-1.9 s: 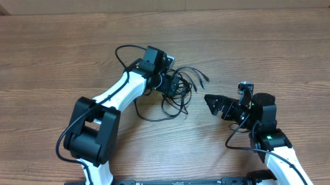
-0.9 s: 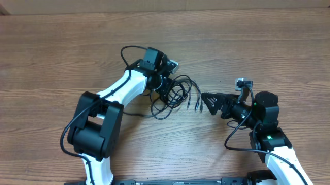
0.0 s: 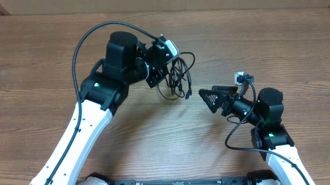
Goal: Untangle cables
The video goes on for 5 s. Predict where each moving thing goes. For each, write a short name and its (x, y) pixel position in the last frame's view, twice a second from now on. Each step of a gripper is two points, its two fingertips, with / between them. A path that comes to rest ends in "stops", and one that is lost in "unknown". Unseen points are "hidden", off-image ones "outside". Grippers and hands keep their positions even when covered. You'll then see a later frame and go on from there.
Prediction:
tangled black cables: (176, 77) (183, 83) (189, 82) (200, 88) (206, 92) (199, 89) (199, 88) (199, 87) (200, 88) (201, 91) (202, 92)
robot's left gripper: (172, 58)/(173, 59) (177, 63)/(177, 63) (183, 58)/(183, 58) (207, 71)/(207, 71) (207, 58)/(215, 92) (161, 40)/(183, 62) (142, 43)/(165, 61) (159, 54)/(173, 74) (176, 63)/(184, 87) (183, 65)/(191, 95) (184, 66)/(193, 95)
robot's right gripper: (200, 92)/(212, 88) (203, 87)/(217, 83) (198, 94)/(211, 86) (197, 95)/(210, 87) (202, 90)/(203, 89) (200, 91)/(201, 91) (200, 89)/(201, 89) (201, 89)/(201, 88) (201, 88)/(201, 87) (200, 91)/(201, 90) (201, 92)/(201, 91)

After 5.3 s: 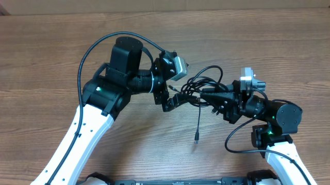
tangled black cables: (202, 91) (203, 85) (202, 82) (190, 78) (184, 73) (193, 78) (202, 83) (201, 82) (201, 81) (202, 80) (204, 80)
robot's left gripper: (187, 67)/(195, 97) (193, 84)/(193, 84) (190, 80)/(190, 80) (169, 76)/(169, 76) (170, 71)/(170, 71) (182, 75)/(182, 75) (190, 80)/(190, 81) (196, 86)/(196, 86) (196, 84)/(196, 84) (189, 79)/(190, 79) (192, 82)/(193, 82)
robot's right gripper: (202, 92)/(202, 91) (203, 88)/(203, 87) (200, 101)/(205, 77) (201, 91)/(208, 72) (204, 87)/(204, 78) (204, 89)/(202, 83) (204, 89)/(202, 82) (205, 89)/(202, 82) (204, 89)/(202, 82) (206, 80)/(206, 75) (207, 78)/(207, 73)

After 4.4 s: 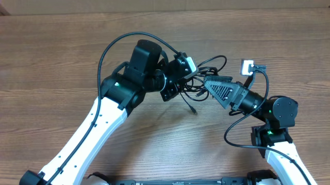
tangled black cables: (201, 80) (204, 80) (206, 79) (209, 79) (204, 78) (200, 75) (205, 77) (207, 79) (207, 83) (206, 87) (210, 87)
robot's left gripper: (189, 79)/(189, 79) (191, 80)/(191, 81) (195, 82)/(195, 82) (196, 81)/(196, 81) (191, 77)/(191, 77) (186, 74)/(186, 74) (195, 76)/(195, 76) (196, 74)/(196, 74) (194, 81)/(194, 81) (193, 82)/(193, 82) (198, 82)/(198, 83)
robot's right gripper: (206, 82)/(205, 76) (207, 78)/(207, 73) (207, 79)/(207, 74) (210, 86)/(206, 76) (214, 87)/(208, 77) (228, 72)/(224, 71) (226, 73)/(224, 73) (226, 83)/(222, 75) (230, 80)/(225, 72) (235, 81)/(227, 70) (247, 69)/(241, 68)

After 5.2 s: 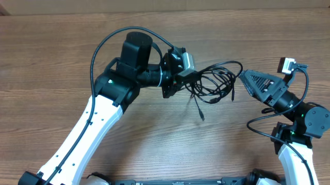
tangled black cables: (213, 84) (214, 80) (221, 65) (220, 68) (219, 71) (222, 74) (221, 79) (219, 84) (213, 77) (217, 68) (220, 66)
robot's left gripper: (199, 78)/(199, 78) (201, 73)/(201, 73) (205, 59)/(205, 59) (198, 54)/(198, 55) (207, 62)/(207, 62) (213, 68)/(213, 68) (218, 71)/(218, 71) (213, 72)/(213, 72) (200, 61)/(200, 61) (208, 53)/(208, 53) (211, 58)/(211, 58)
robot's right gripper: (244, 72)/(239, 71) (238, 80)/(234, 78) (239, 75)/(233, 76) (242, 67)/(236, 72) (242, 68)/(236, 72) (241, 69)/(236, 73) (241, 73)/(236, 73) (243, 77)/(236, 75) (244, 79)/(236, 76) (240, 72)/(234, 76) (237, 74)/(233, 77)

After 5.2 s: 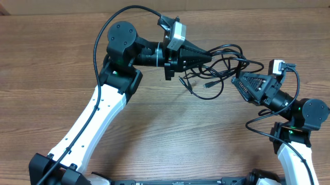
tangled black cables: (219, 68) (224, 73) (235, 81) (231, 76) (227, 72) (222, 70) (217, 74) (214, 76) (214, 78) (217, 79) (220, 81)
robot's left gripper: (211, 59)/(211, 59) (221, 68)/(221, 68) (233, 83)/(233, 83) (234, 80)/(234, 80) (219, 57)/(219, 57) (203, 50)/(203, 51) (192, 55)/(195, 58) (174, 65)/(178, 67) (168, 64)/(172, 66) (196, 62)/(201, 70) (209, 67)/(218, 82)
robot's right gripper: (237, 74)/(232, 77) (233, 76)/(229, 79) (233, 75)/(230, 77) (232, 75)/(231, 76) (231, 77)/(231, 77) stops

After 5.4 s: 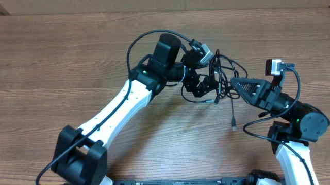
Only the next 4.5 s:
tangled black cables: (223, 82) (216, 85) (206, 84) (197, 82) (191, 81) (174, 78) (170, 75) (182, 72) (195, 61) (209, 47)
robot's left gripper: (207, 66)/(220, 84) (197, 64)/(213, 80) (174, 68)/(195, 80) (155, 63)/(178, 71) (145, 58)/(168, 64) (135, 57)/(136, 57) (146, 52)/(147, 52) (165, 44)/(165, 44) (189, 31)/(190, 32) (182, 16)/(183, 16)
robot's right gripper: (231, 80)/(231, 80) (232, 85)/(232, 85) (231, 87)/(231, 87) (230, 88)/(230, 88) (231, 87)/(231, 87) (239, 83)/(239, 83) (246, 78)/(236, 79) (242, 76)/(233, 81) (239, 76)/(231, 85) (236, 78)/(230, 89)

